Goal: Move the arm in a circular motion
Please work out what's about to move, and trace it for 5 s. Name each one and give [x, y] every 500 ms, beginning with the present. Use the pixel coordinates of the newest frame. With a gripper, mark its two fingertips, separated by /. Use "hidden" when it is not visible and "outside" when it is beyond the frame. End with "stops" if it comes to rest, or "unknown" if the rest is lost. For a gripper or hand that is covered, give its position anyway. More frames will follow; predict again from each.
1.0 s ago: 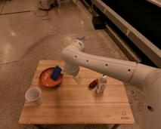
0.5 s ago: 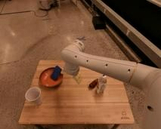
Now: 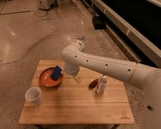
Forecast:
robot's right gripper: [77, 82]/[61, 73] [77, 82]/[61, 73] [77, 82]/[61, 73] [75, 79]/[60, 70] [66, 77]/[49, 70] [59, 88]/[38, 84] [74, 101]/[52, 95] [106, 111]/[87, 96] [130, 106]/[112, 89] [115, 80]/[98, 69] [99, 68]/[84, 61]

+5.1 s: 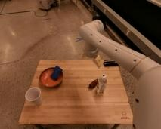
robot's right gripper: [96, 67]/[80, 60] [79, 64]/[63, 60] [63, 69]/[45, 67] [61, 78]/[40, 77] [72, 88]/[52, 84] [88, 89]/[69, 81] [105, 88]/[87, 77] [112, 82]/[95, 73] [108, 73]/[93, 64] [96, 66]/[81, 60] [78, 69]/[61, 65]

